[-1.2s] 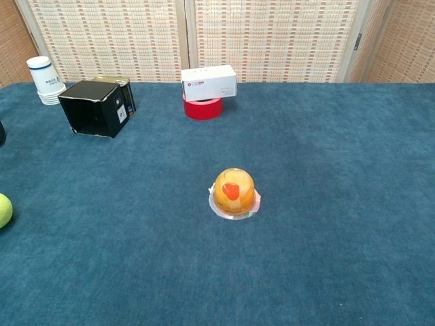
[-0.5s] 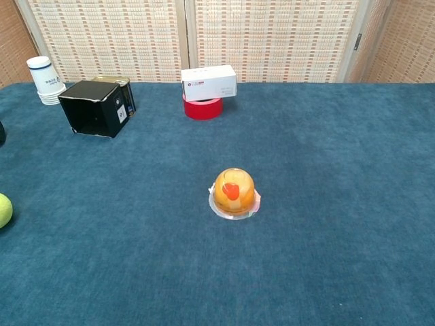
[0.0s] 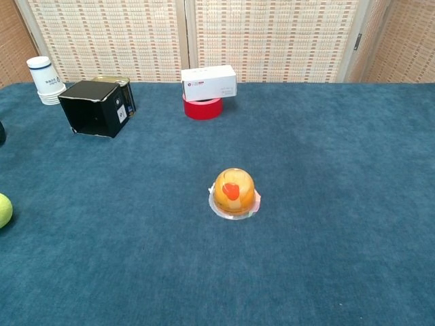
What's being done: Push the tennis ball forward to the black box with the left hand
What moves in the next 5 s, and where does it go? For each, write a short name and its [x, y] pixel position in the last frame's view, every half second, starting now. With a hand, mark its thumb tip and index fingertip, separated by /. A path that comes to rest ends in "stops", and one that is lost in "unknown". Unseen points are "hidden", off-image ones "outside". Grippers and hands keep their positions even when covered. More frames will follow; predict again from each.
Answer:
yellow-green tennis ball: [0, 211] [0, 211] [0, 211] [0, 211] [0, 211] [4, 204] [24, 182] [45, 163] [63, 146] [67, 139] [78, 128]
left robot hand: outside outside outside outside outside [5, 234]/[1, 229] [28, 211]/[14, 213] [47, 189]/[30, 192] [62, 170]/[45, 172] [72, 162]/[57, 159] [83, 163]/[80, 148]

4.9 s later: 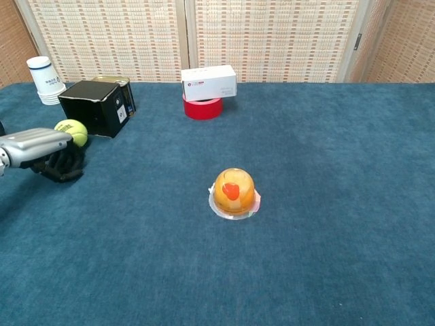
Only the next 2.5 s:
yellow-green tennis ball: [71, 134] [94, 116] stops
left robot hand: [82, 172]/[71, 167] [83, 149]/[95, 113] [78, 150]/[88, 115] [76, 146]/[86, 110] outside outside

